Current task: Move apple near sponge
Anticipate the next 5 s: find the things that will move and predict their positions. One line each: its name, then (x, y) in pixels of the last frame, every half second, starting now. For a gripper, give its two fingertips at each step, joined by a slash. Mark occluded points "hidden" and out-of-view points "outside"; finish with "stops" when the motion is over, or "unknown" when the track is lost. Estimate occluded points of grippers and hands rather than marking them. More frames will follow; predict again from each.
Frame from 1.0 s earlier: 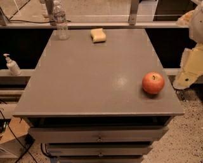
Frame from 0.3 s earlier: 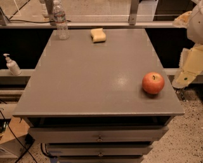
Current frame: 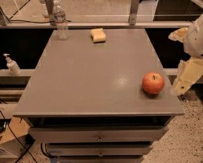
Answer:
red apple: (153, 83) (153, 83) (153, 83) (153, 83) (153, 83) (154, 79) (155, 75) (150, 74) (140, 67) (129, 57) (123, 50)
robot gripper: (173, 93)/(169, 37) (171, 93)/(167, 39) (162, 95)/(160, 46) (154, 99)/(153, 57) (149, 103)/(150, 68) (150, 95)/(151, 67) (151, 87)/(152, 66) (145, 85)/(146, 65) (135, 78)/(136, 59) (125, 66)/(126, 50) (118, 58)/(121, 44)

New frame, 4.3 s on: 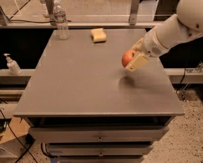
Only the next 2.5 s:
red apple: (131, 59) (125, 52) (119, 45) (114, 40) (110, 41) (110, 41)
robot gripper: (127, 69)/(128, 52) (120, 61)/(123, 46) (114, 52)/(117, 39) (108, 47)/(111, 35) (104, 48)/(108, 37) (104, 47)/(108, 37)

